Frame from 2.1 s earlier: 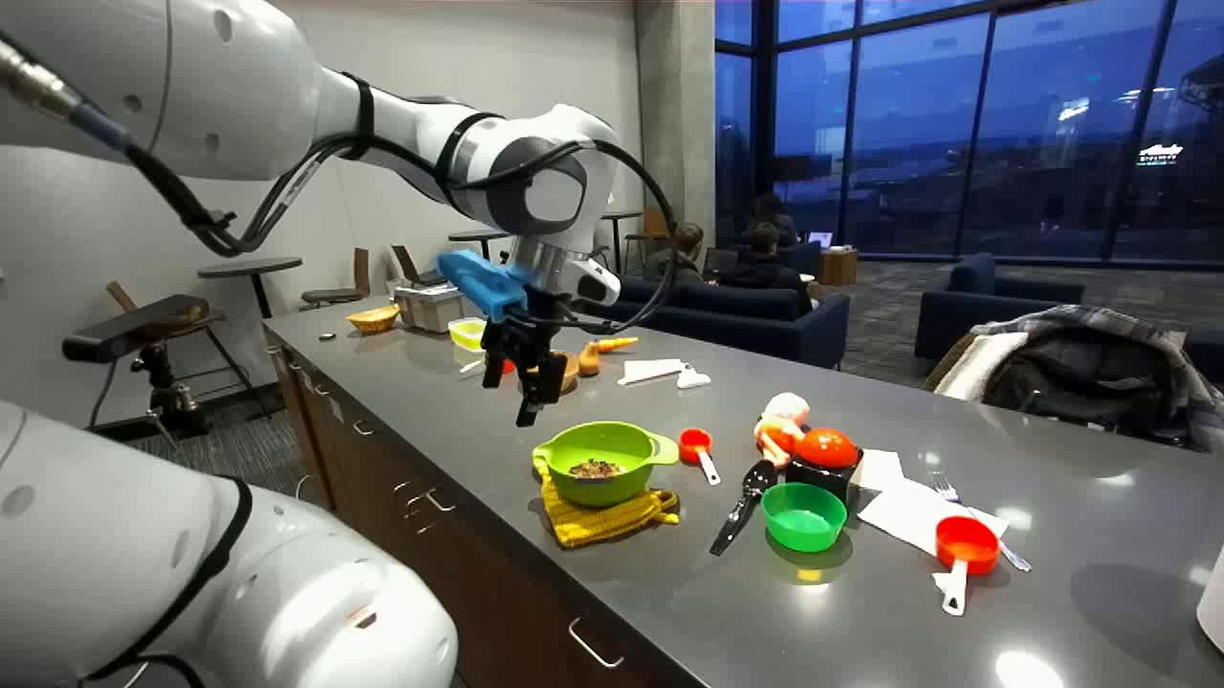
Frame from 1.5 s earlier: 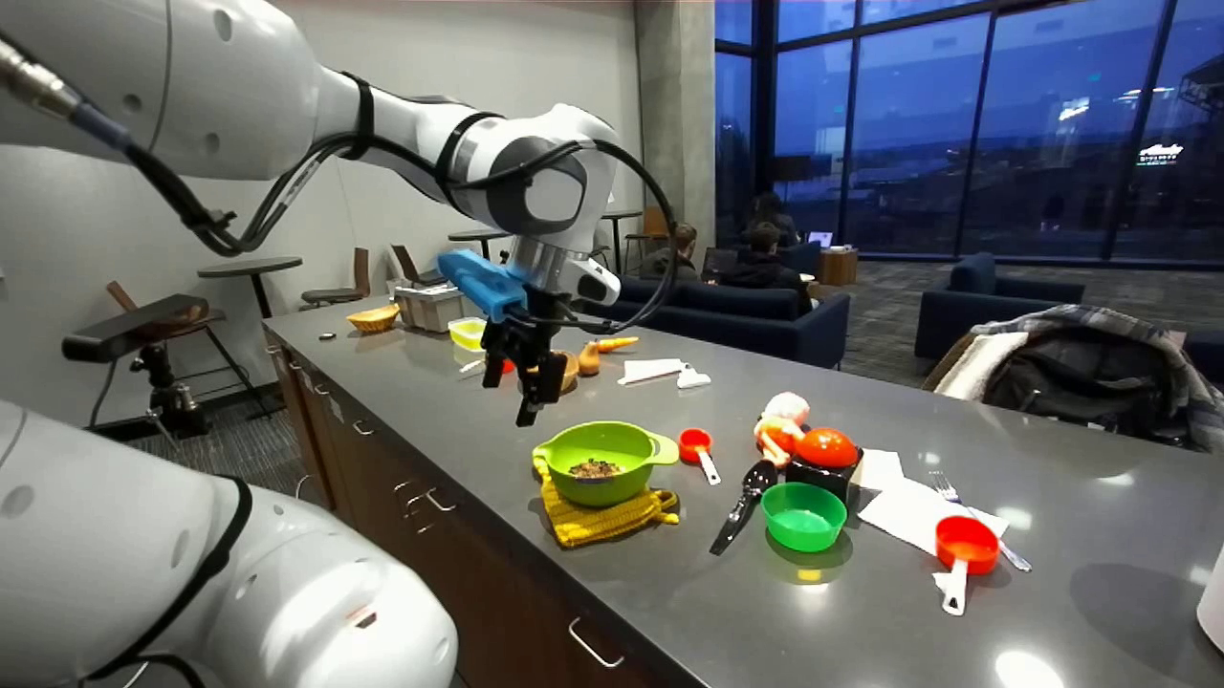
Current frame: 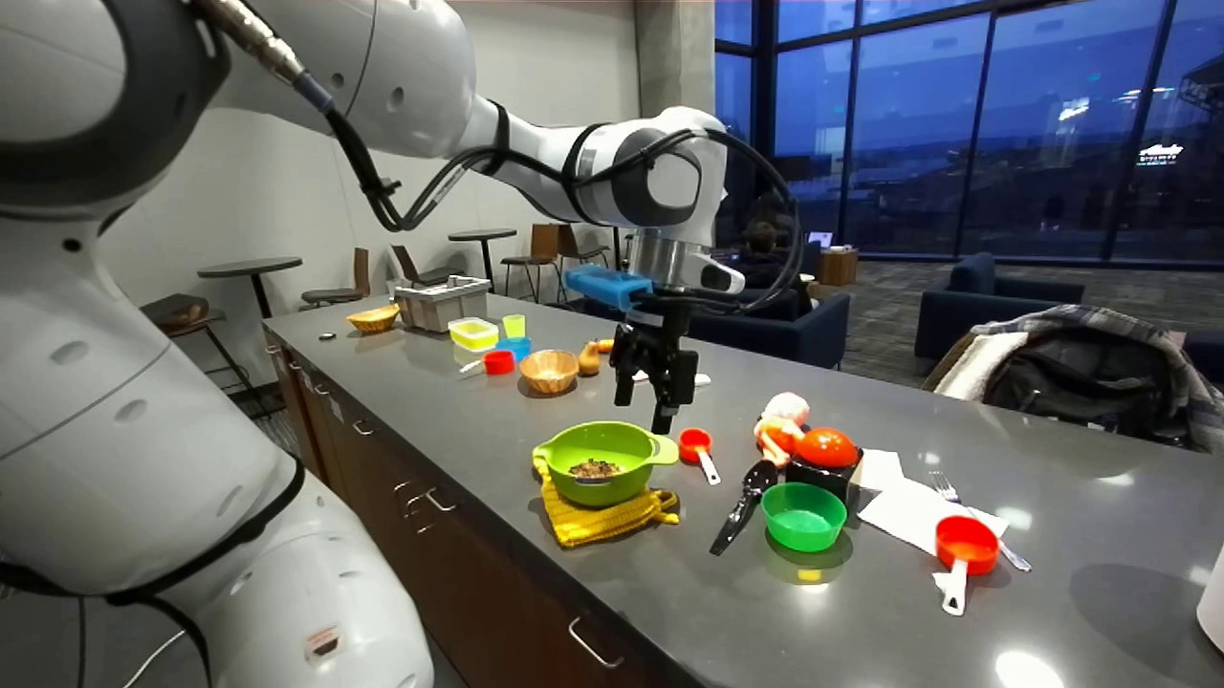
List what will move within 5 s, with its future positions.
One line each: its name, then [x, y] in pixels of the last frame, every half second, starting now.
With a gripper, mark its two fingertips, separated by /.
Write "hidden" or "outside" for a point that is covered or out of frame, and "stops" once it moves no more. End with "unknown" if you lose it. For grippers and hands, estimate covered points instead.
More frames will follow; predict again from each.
gripper: [661, 434]/[625, 408] [672, 440]/[632, 416] [751, 419]/[694, 413] [755, 352]/[697, 349] [757, 358]/[700, 354] [765, 443]/[709, 427] [760, 486]/[708, 463] [760, 484]/[709, 461] [760, 495]/[710, 473] [750, 496]/[702, 474] [750, 498]/[702, 476]

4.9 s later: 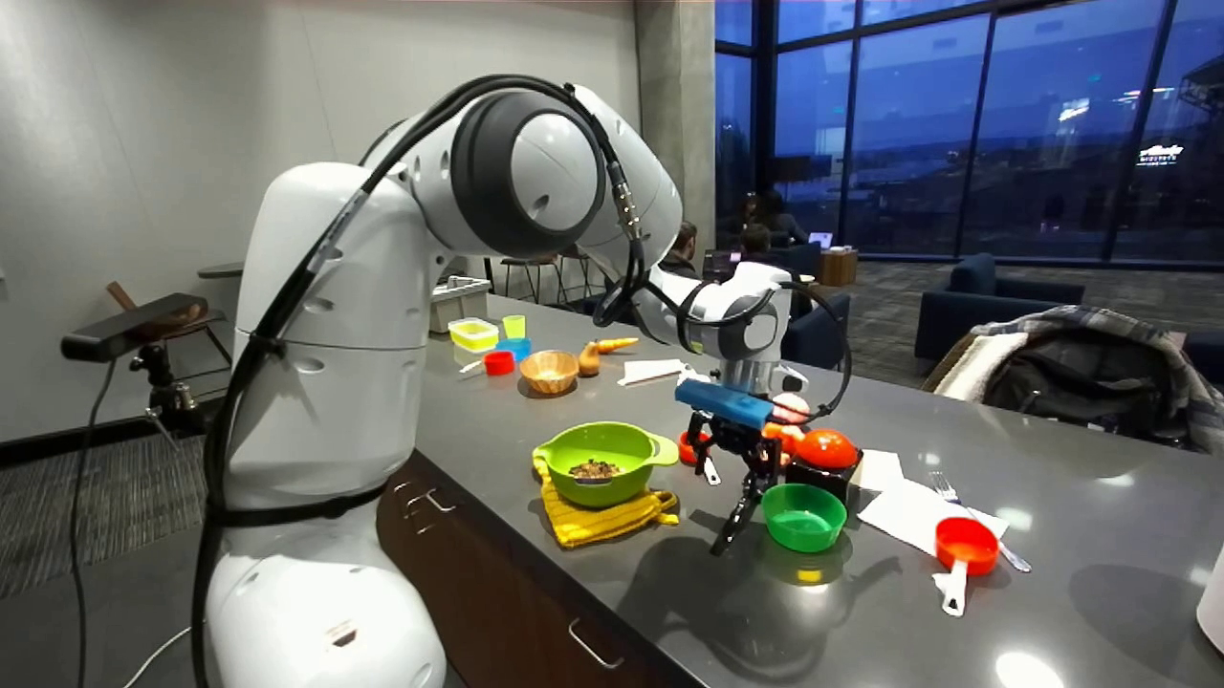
gripper: [750, 496]/[702, 474] [753, 504]/[705, 481] [753, 512]/[706, 486] [755, 525]/[707, 497] [758, 545]/[710, 516] [758, 545]/[711, 516] [760, 546]/[711, 520] [760, 546]/[716, 525] [759, 545]/[743, 538] [755, 543]/[741, 537] [741, 528]/[727, 522]

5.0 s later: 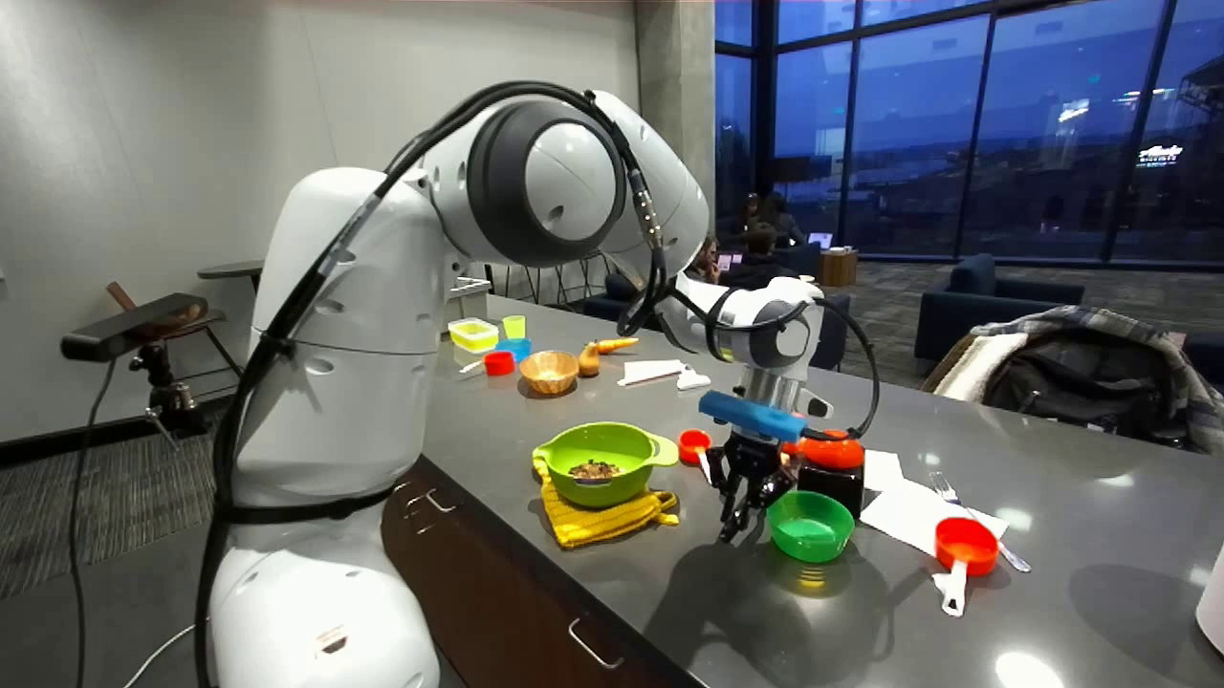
black spoon: [740, 510] [710, 465] [662, 426] [622, 416] [603, 435] [597, 441] [598, 443] [597, 448] stops
gripper: [741, 528]/[727, 522] [713, 491]/[697, 484] [658, 450]/[642, 441] [624, 430]/[609, 419] [610, 447]/[596, 436] [604, 446]/[592, 433] [606, 430]/[594, 418] [605, 437]/[594, 425] [610, 442]/[600, 430] [609, 437]/[600, 426] [606, 430]/[597, 419]

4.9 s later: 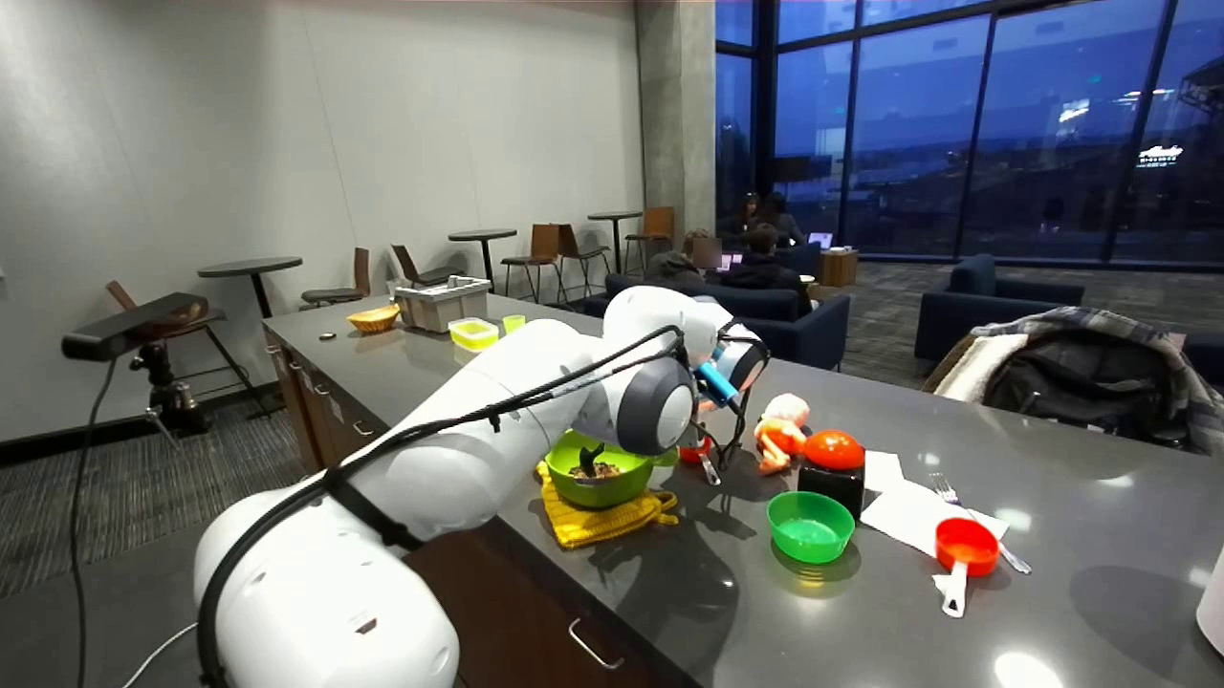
gripper: [607, 431]/[598, 420] [591, 419]/[583, 408] [581, 415]/[573, 404] [596, 425]/[588, 414] [618, 442]/[610, 430] [644, 447]/[636, 435] [650, 439]/[641, 428] [652, 442]/[636, 422] [670, 450]/[636, 410] [697, 466]/[656, 430] [727, 466]/[678, 441]

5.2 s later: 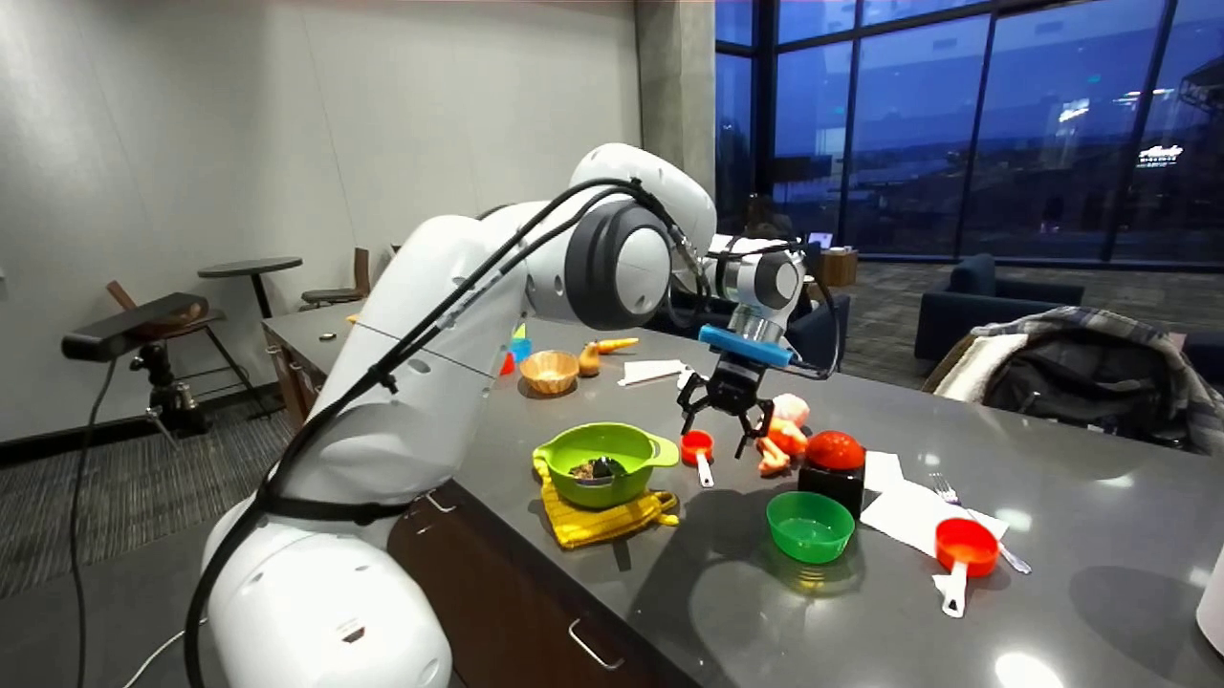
gripper: [735, 457]/[685, 436] [748, 429]/[699, 415] [749, 405]/[700, 400] [732, 400]/[684, 395] [672, 427]/[626, 412] [631, 461]/[586, 435] [621, 485]/[574, 454] [618, 500]/[572, 465] [616, 500]/[576, 468] [604, 487]/[590, 476] [604, 477]/[602, 476]

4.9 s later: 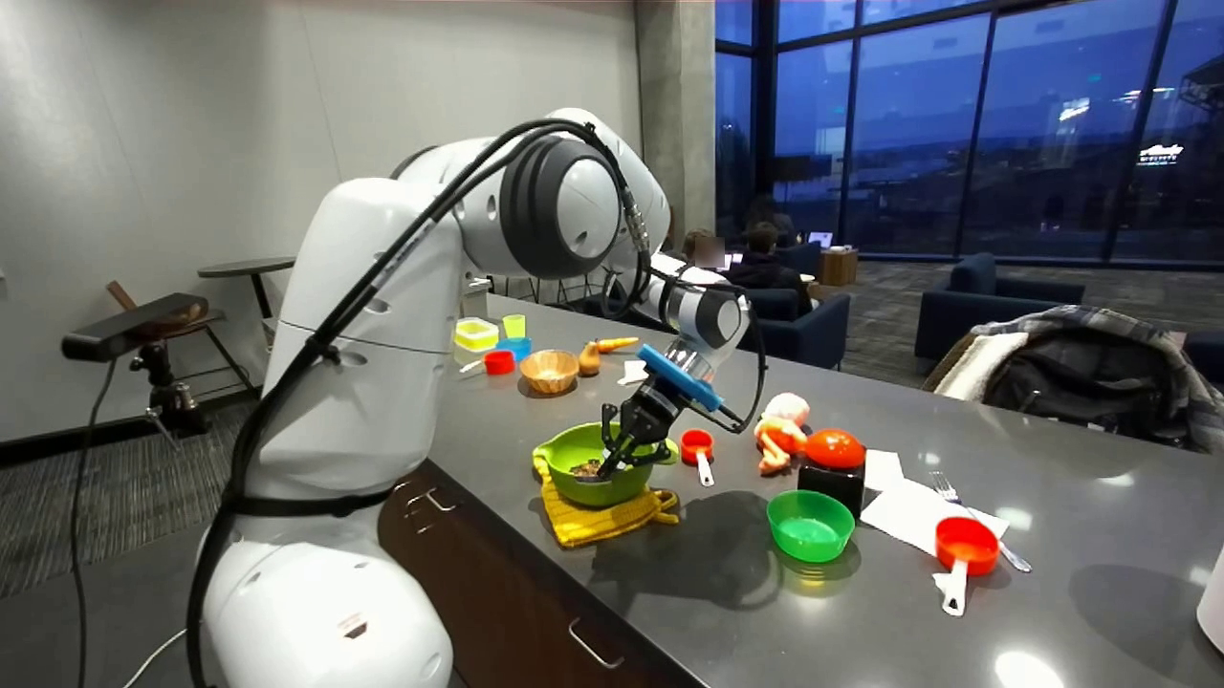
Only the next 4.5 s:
black spoon: [606, 468] [621, 464] [630, 458] [624, 458] [617, 458] [609, 458] [601, 457] [613, 459] [624, 455] [633, 454]
gripper: [602, 479]/[600, 477] [615, 477]/[612, 475] [627, 466]/[625, 465] [624, 458]/[622, 456] [612, 443]/[610, 441] [594, 431]/[592, 430] [594, 442]/[593, 441] [609, 453]/[607, 451] [618, 451]/[616, 449] [625, 447]/[623, 445]

